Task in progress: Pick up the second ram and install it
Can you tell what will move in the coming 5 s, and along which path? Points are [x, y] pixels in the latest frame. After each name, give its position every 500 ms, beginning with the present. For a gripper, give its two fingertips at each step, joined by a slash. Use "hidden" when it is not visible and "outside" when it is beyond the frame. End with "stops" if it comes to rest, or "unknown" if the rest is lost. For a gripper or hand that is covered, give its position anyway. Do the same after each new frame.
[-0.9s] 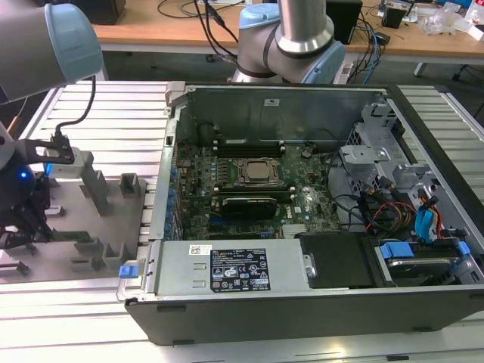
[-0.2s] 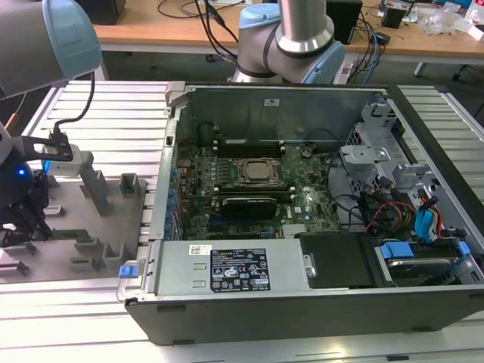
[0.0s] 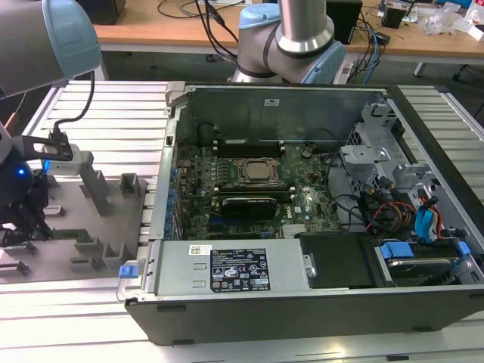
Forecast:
green RAM stick: [57, 235] [55, 233] [53, 229] [51, 226] [49, 223] [47, 220] [45, 217] [43, 214] [40, 210] [36, 206] [33, 201]
gripper: [50, 242]/[49, 244] [48, 240]/[47, 243] [47, 238]/[45, 241] [43, 235]/[42, 237] [41, 232]/[40, 234] [38, 229]/[37, 231] [36, 226]/[35, 229] [33, 223]/[32, 226] [30, 220]/[29, 223] [27, 216]/[26, 219] [25, 214]/[24, 217]

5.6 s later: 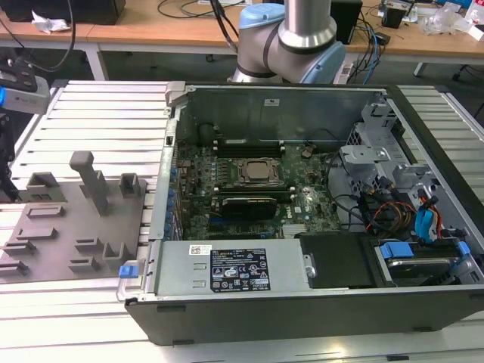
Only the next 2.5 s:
green RAM stick: [29, 196] [25, 191] [21, 185] [18, 181] [14, 174] [9, 166]
gripper: [19, 208]/[18, 210] [14, 202]/[13, 205] [11, 198]/[9, 201] [7, 194]/[5, 196] [0, 186]/outside outside

